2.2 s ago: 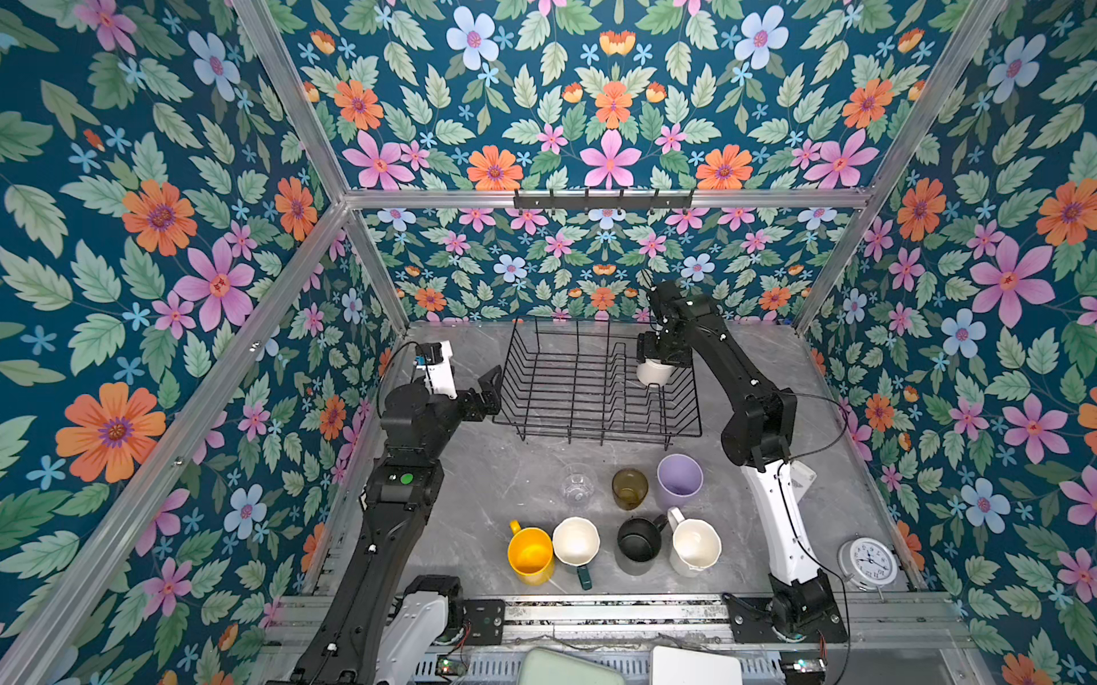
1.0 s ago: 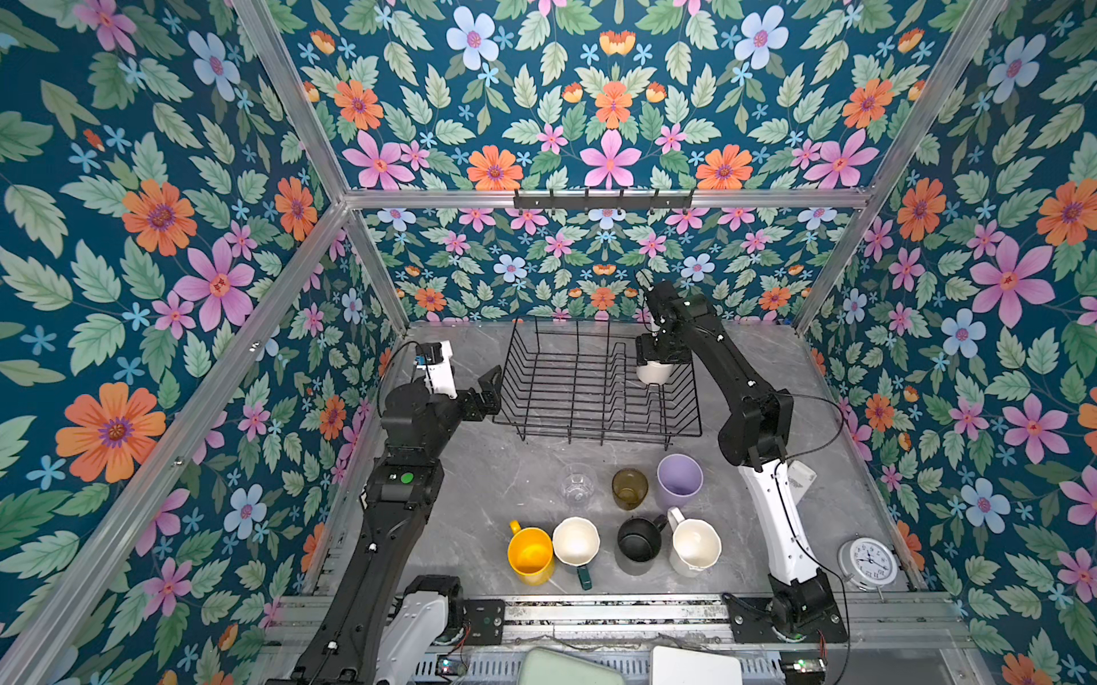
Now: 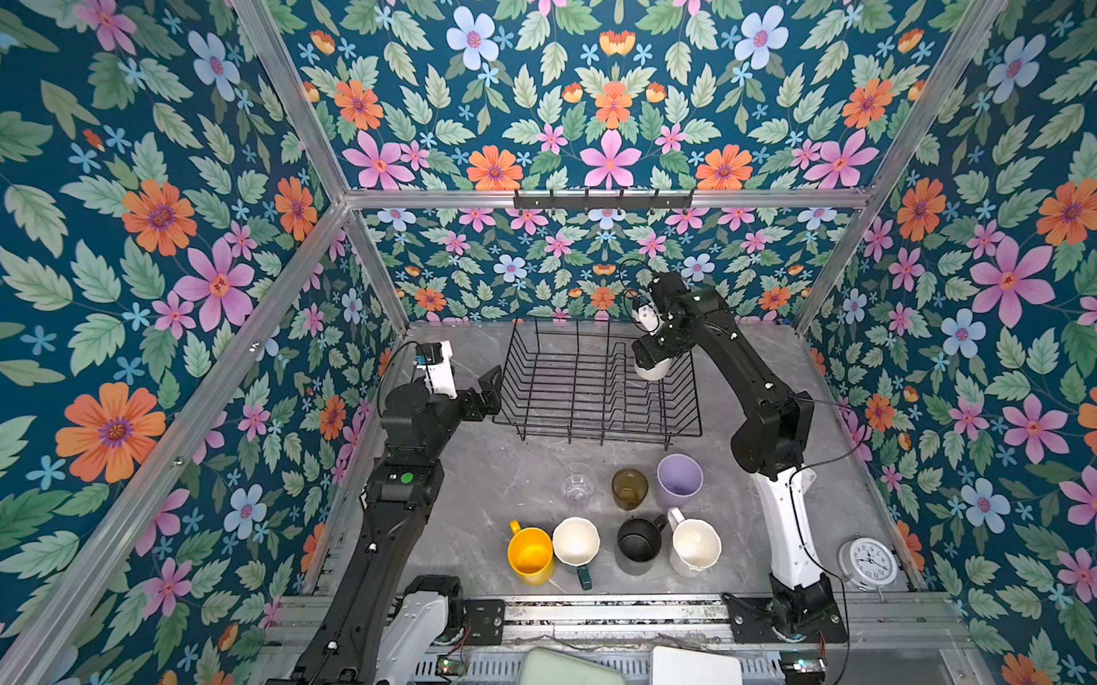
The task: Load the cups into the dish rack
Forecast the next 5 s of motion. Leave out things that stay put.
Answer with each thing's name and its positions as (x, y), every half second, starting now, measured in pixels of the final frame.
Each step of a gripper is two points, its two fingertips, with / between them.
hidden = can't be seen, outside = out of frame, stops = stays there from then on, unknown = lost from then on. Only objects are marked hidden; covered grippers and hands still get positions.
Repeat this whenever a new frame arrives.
robot's left gripper: (454, 368)/(499, 368) (454, 368)/(499, 368) (454, 368)/(499, 368) (454, 368)/(499, 368) (454, 368)/(499, 368) (454, 368)/(499, 369) (454, 369)/(499, 369) (454, 369)/(499, 369) (451, 369)/(496, 368) (447, 403)/(488, 394) (455, 467)/(491, 454)
robot's right gripper: (642, 362)/(670, 347) (646, 368)/(672, 353) (643, 372)/(666, 355) (644, 370)/(667, 353) (651, 372)/(672, 350) (649, 377)/(667, 354) (646, 385)/(667, 359) (642, 372)/(667, 347) (639, 368)/(676, 349) (670, 411)/(714, 404) (670, 419)/(713, 413)

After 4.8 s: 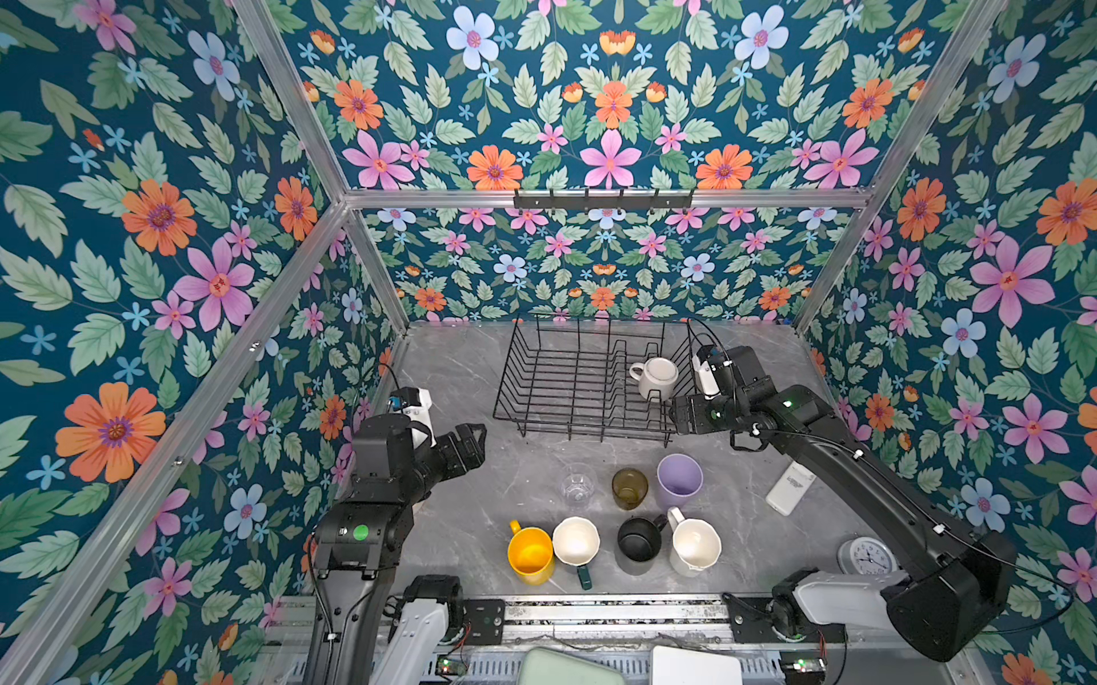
yellow mug: (530, 553) (530, 553) (530, 553) (530, 553) (530, 553) (530, 553) (530, 553) (532, 550) (532, 537) (531, 494) (547, 454)
robot's left gripper: (448, 441)/(487, 429) (466, 493)/(499, 479) (489, 497)/(521, 488) (494, 507)/(527, 503) (490, 537)/(520, 535) (499, 551)/(523, 551) (503, 553)/(521, 551) (508, 547)/(519, 545) (510, 541)/(513, 541) (501, 498)/(504, 498) (540, 440)/(543, 441)
robot's right gripper: (671, 414)/(715, 409) (667, 425)/(709, 419) (666, 427)/(709, 421) (673, 429)/(715, 423) (676, 433)/(719, 427) (677, 435)/(720, 430) (680, 439)/(724, 434) (683, 438)/(727, 433) (683, 438)/(728, 432) (679, 436)/(722, 430) (649, 429)/(676, 427)

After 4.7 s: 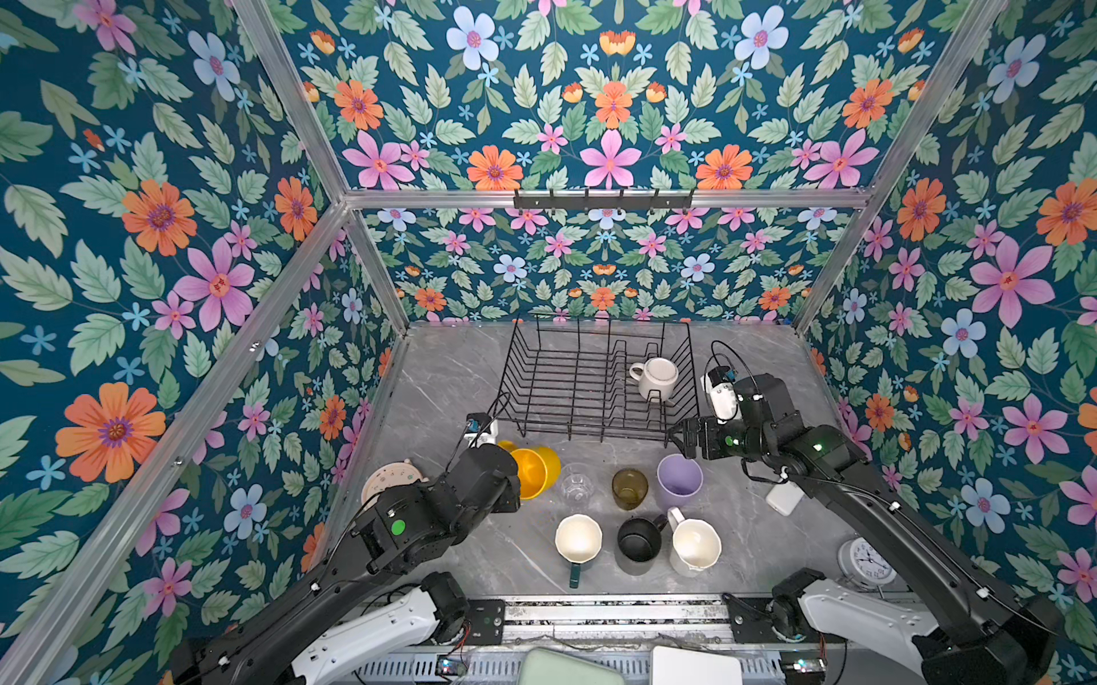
yellow mug: (531, 471) (557, 443) (583, 415) (592, 411) (593, 416) (593, 421) (593, 423) (592, 423) (591, 423) (593, 418) (614, 400)
robot's left gripper: (509, 471)/(512, 471) (545, 413)/(548, 414) (563, 390)/(565, 392) (572, 392)/(573, 395) (574, 400)/(575, 403) (575, 402)/(575, 405) (575, 403)/(576, 406) (575, 406)/(576, 408) (575, 407)/(576, 410) (576, 404)/(576, 406) (563, 377)/(579, 412)
robot's right gripper: (669, 433)/(708, 429) (646, 425)/(668, 424) (643, 398)/(657, 404) (637, 397)/(648, 399) (634, 407)/(639, 396) (622, 415)/(625, 397) (593, 431)/(597, 412) (589, 433)/(590, 417) (589, 434)/(589, 418) (588, 429)/(591, 414) (605, 409)/(613, 400)

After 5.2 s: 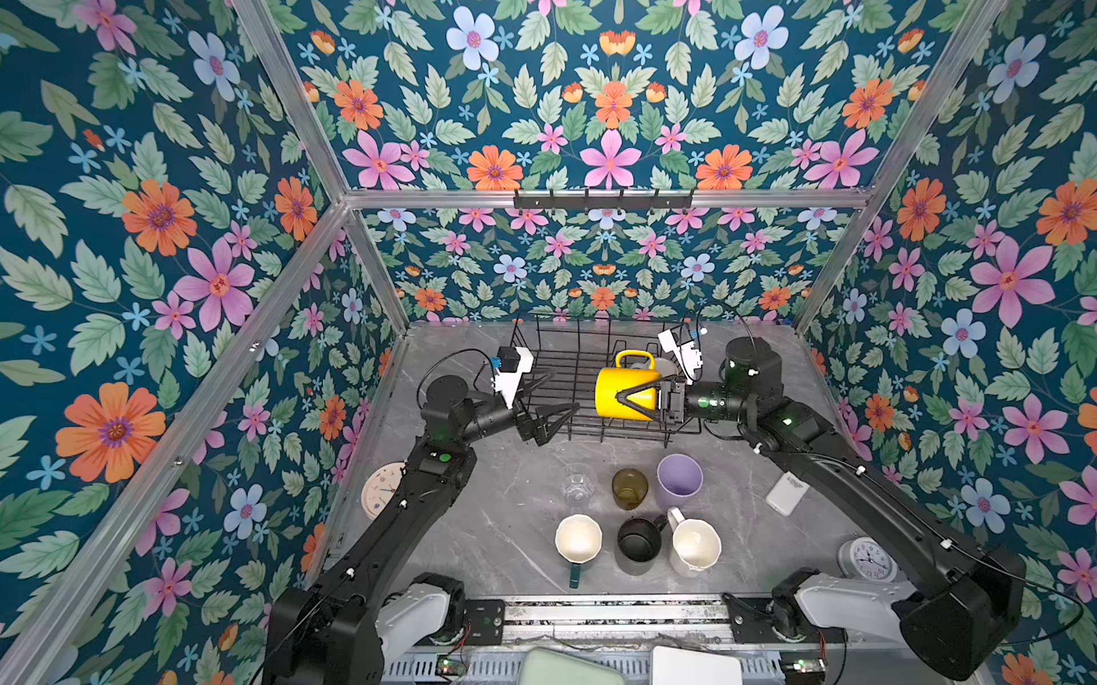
yellow mug: (627, 390) (638, 365) (638, 363) (631, 358) (628, 363) (624, 368) (623, 371) (622, 373) (620, 378) stops
robot's left gripper: (554, 370)/(577, 403) (480, 354)/(526, 362) (458, 354)/(507, 356) stops
robot's right gripper: (620, 394)/(632, 390) (627, 366)/(654, 364) (624, 365)/(655, 359) (618, 358)/(648, 350) (615, 362)/(644, 353) (612, 369)/(640, 360) (610, 377)/(637, 366) (611, 379)/(637, 367) (610, 384)/(634, 367) stops

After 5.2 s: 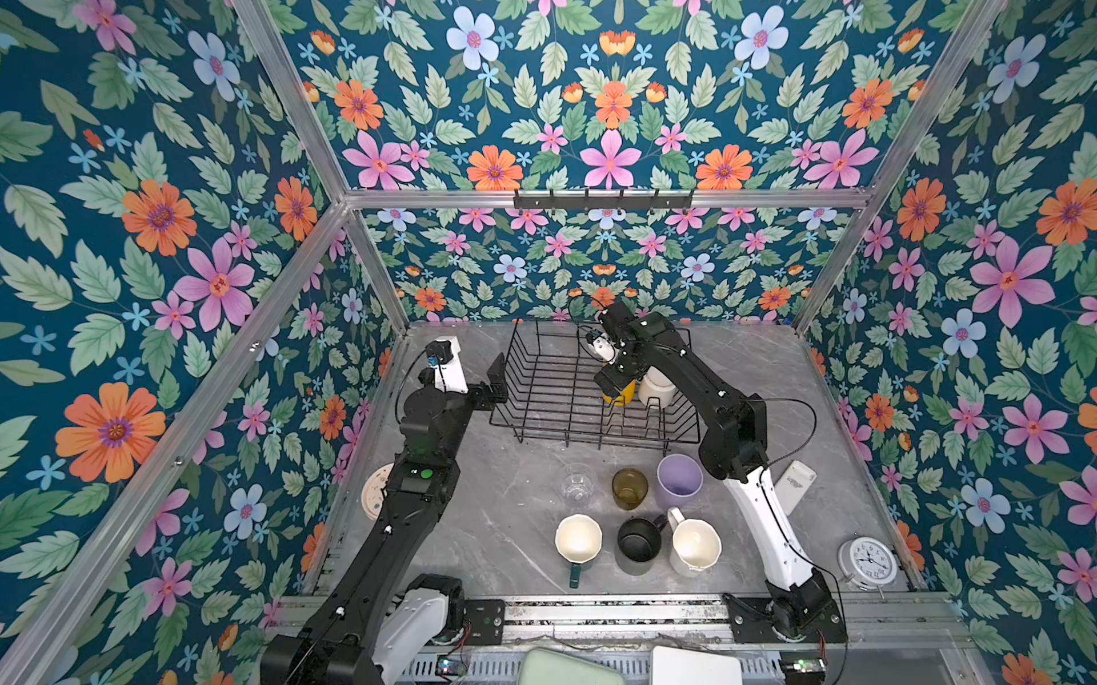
robot's left gripper: (452, 355)/(500, 355) (450, 354)/(499, 354) (451, 355)/(499, 353) (471, 363)/(514, 363) (495, 420)/(529, 422) (529, 452)/(562, 460) (537, 466)/(569, 474) (550, 474)/(576, 481) (557, 480)/(571, 484) (561, 481)/(565, 482) (559, 472)/(562, 473)
robot's right gripper: (608, 392)/(633, 368) (608, 366)/(642, 348) (644, 406)/(685, 399) (669, 436)/(711, 434) (671, 440)/(713, 440) stops

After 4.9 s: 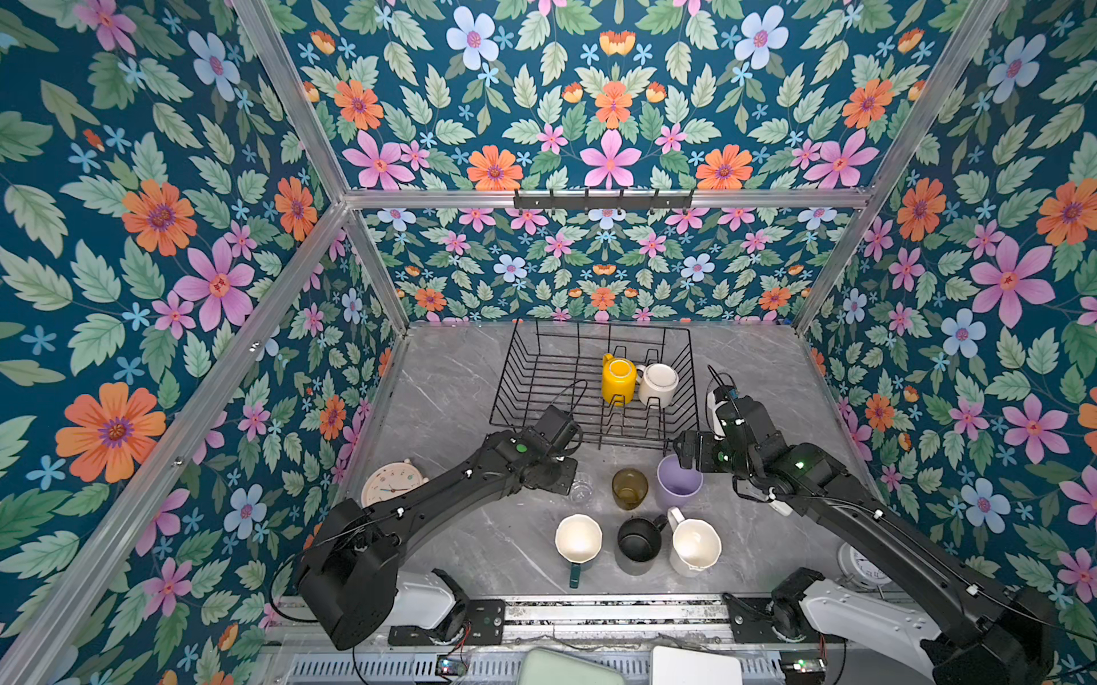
clear glass: (578, 486) (569, 457) (581, 416) (602, 405) (611, 407) (612, 409) (610, 408) (610, 406) (609, 406) (619, 397) (643, 391)
robot's left gripper: (560, 477)/(563, 478) (552, 448)/(555, 449) (565, 407)/(568, 408) (582, 390)/(583, 391) (593, 390)/(593, 391) (593, 393)/(593, 394) (593, 392)/(593, 393) (593, 391)/(593, 392) (592, 389)/(592, 390) (593, 386)/(592, 390) (585, 375)/(585, 388)
robot's right gripper: (674, 445)/(716, 446) (676, 441)/(718, 443) (668, 435)/(707, 436) (658, 432)/(682, 423) (649, 427)/(658, 405) (633, 419)/(639, 397) (616, 420)/(621, 399) (608, 416)/(610, 396) (607, 412)/(607, 400) (608, 412)/(610, 399) (642, 394)/(652, 388)

